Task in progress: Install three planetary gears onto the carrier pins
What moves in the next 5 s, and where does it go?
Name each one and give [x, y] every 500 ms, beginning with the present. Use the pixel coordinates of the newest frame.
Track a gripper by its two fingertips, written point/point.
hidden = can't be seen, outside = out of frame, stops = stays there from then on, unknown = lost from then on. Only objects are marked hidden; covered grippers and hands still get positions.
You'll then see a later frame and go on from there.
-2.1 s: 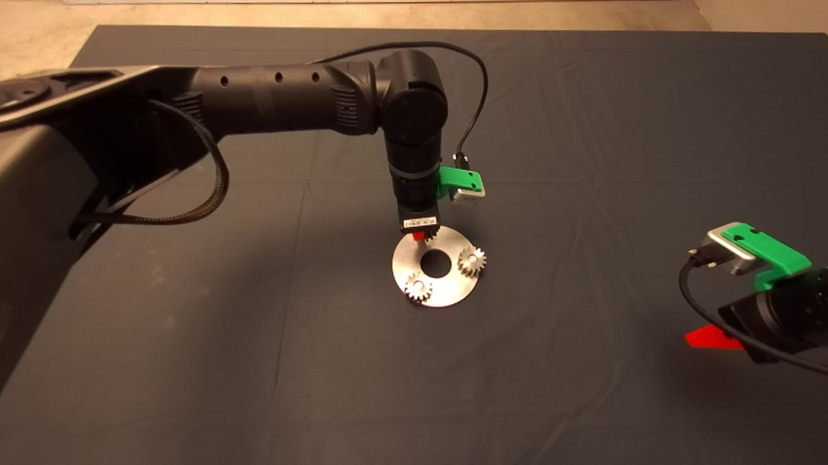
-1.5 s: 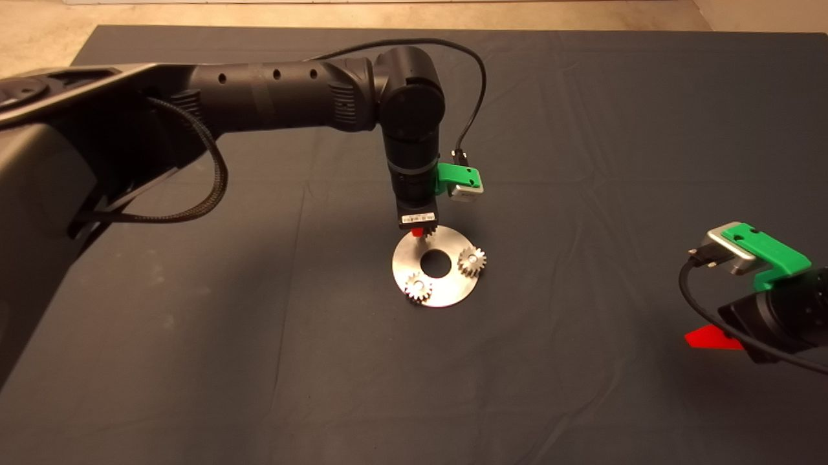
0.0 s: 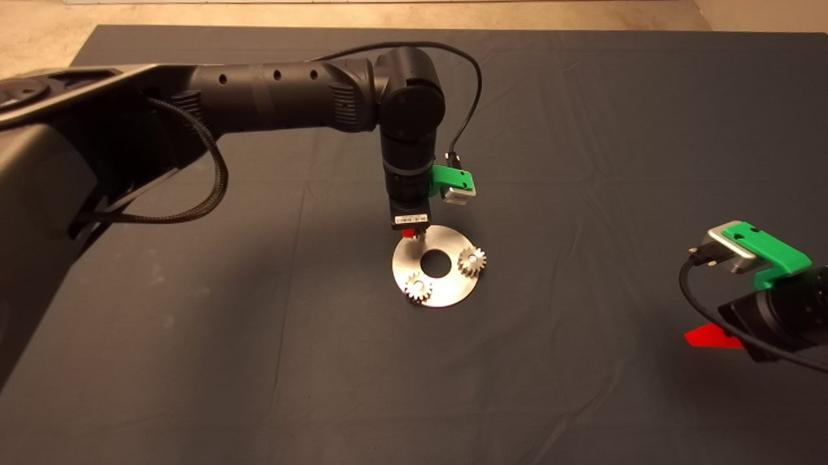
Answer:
robot's left gripper: [408, 220]/[410, 229] [414, 223]/[416, 232] [422, 225]/[424, 234] [426, 225]/[428, 234] [416, 226]/[418, 235] stops

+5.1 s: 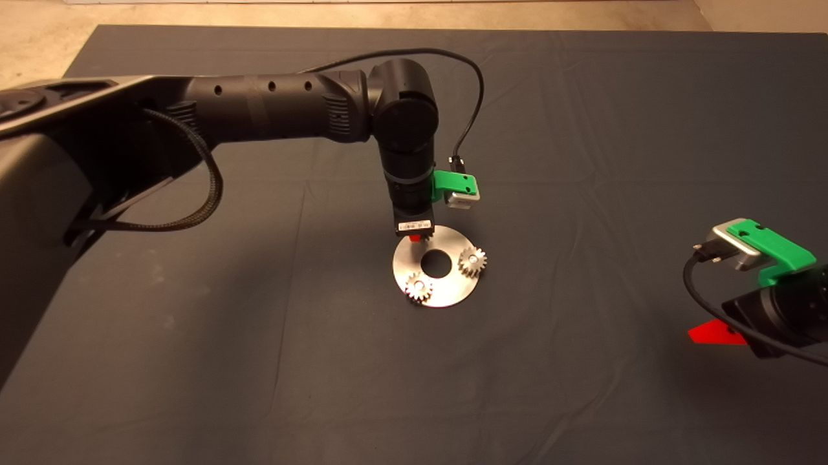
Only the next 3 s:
robot's left gripper: [416, 225]/[417, 234] [417, 225]/[418, 235] [417, 224]/[419, 236] [418, 224]/[421, 242] [414, 222]/[418, 243] [300, 168]/[316, 185] [191, 274]/[221, 286]
robot's right gripper: [697, 333]/[730, 320] [697, 333]/[731, 320] [699, 333]/[733, 321] [699, 333]/[733, 321] [712, 335]/[747, 323] [641, 308]/[668, 296] [599, 303]/[630, 287]

